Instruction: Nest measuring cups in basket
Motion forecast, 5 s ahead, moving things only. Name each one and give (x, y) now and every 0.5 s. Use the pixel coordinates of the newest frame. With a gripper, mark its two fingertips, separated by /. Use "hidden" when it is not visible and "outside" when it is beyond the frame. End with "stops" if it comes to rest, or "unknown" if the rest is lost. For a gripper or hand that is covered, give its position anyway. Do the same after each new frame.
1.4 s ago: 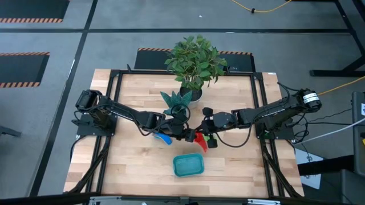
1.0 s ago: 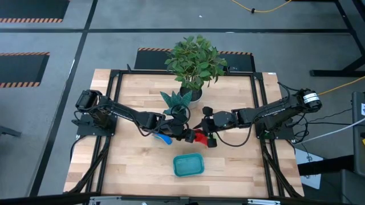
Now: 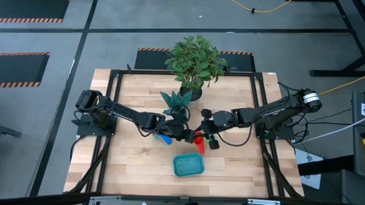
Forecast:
red measuring cup: (199, 141) (199, 141) (199, 141) (198, 142) (196, 142) (181, 142) (171, 140) (167, 137) (163, 134) (161, 132) (159, 133)
robot's left gripper: (193, 136)/(197, 137) (193, 136)/(197, 137) (193, 136)/(197, 137) (193, 136)/(197, 137) (188, 141)/(191, 143) (162, 139)/(165, 143) (149, 149)/(151, 154) (146, 147)/(148, 152) (146, 147)/(148, 152) stops
robot's right gripper: (195, 136)/(194, 133) (196, 136)/(195, 132) (197, 136)/(196, 133) (196, 135)/(196, 134) (195, 134)/(195, 133) (186, 133)/(186, 132) (164, 133)/(164, 131) (156, 127)/(156, 126) (158, 124)/(158, 123) (158, 126)/(158, 124) (158, 123)/(157, 121)

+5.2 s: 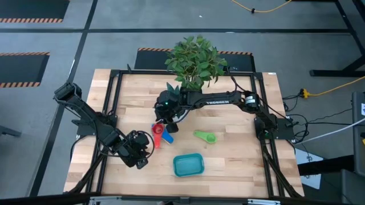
robot's left gripper: (148, 149)/(150, 154) (148, 149)/(150, 154) (149, 147)/(151, 153) (149, 147)/(151, 152) (148, 146)/(151, 151) (151, 142)/(154, 146) (157, 141)/(161, 145) (156, 144)/(159, 148) stops
robot's right gripper: (158, 123)/(157, 121) (158, 133)/(156, 130) (179, 148)/(177, 145) (187, 145)/(186, 143) (179, 137)/(179, 135) (175, 138)/(175, 136) (169, 144)/(169, 142) (171, 144)/(170, 142) (179, 144)/(178, 141) (196, 140)/(196, 137) (217, 127)/(218, 125)

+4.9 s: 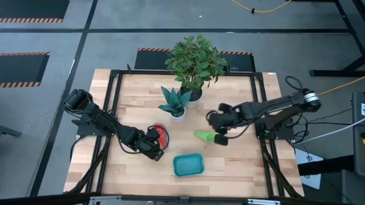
green measuring cup: (206, 137) (206, 137) (206, 137) (206, 137) (206, 137) (207, 137) (202, 137) (191, 136) (177, 135) (173, 139) (171, 140)
robot's left gripper: (156, 145)/(159, 148) (156, 145)/(159, 148) (156, 145)/(159, 149) (156, 145)/(159, 149) (156, 145)/(160, 149) (156, 145)/(160, 149) (153, 153)/(155, 158) (148, 162)/(150, 166) (150, 161)/(152, 165) (158, 159)/(160, 163) (163, 151)/(165, 154)
robot's right gripper: (213, 129)/(214, 126) (225, 125)/(227, 123) (219, 127)/(220, 126) (215, 132)/(216, 131) (213, 135)/(214, 133) (213, 134)/(214, 134) (209, 133)/(209, 133) (195, 125)/(195, 125) (179, 125)/(179, 124) (174, 129)/(174, 129) (172, 130)/(172, 130)

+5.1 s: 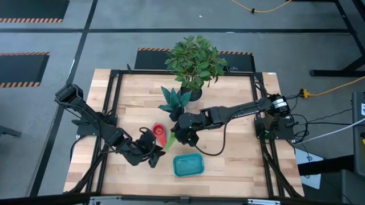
green measuring cup: (171, 140) (170, 141) (168, 141) (168, 140) (168, 139) (166, 142) (163, 142) (162, 138) (161, 136) stops
robot's left gripper: (163, 149)/(166, 153) (163, 148)/(166, 152) (164, 149)/(166, 152) (165, 150)/(165, 151) (165, 150)/(165, 150) (162, 154)/(163, 154) (165, 161)/(165, 161) (167, 152)/(167, 152) (166, 146)/(166, 146) stops
robot's right gripper: (172, 130)/(172, 130) (169, 134)/(169, 134) (168, 134)/(168, 133) (168, 134)/(168, 133) (170, 136)/(167, 132) (184, 133)/(179, 128) (204, 129)/(200, 123) (209, 124)/(207, 118) stops

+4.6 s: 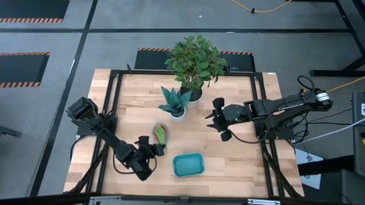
robot's left gripper: (165, 145)/(165, 145) (165, 145)/(166, 145) (163, 147)/(165, 147) (159, 148)/(161, 148) (159, 150)/(161, 151) (156, 156)/(158, 157) (151, 162)/(154, 163) (150, 161)/(156, 164) (149, 161)/(157, 164) (158, 163)/(165, 167) (163, 150)/(171, 154)

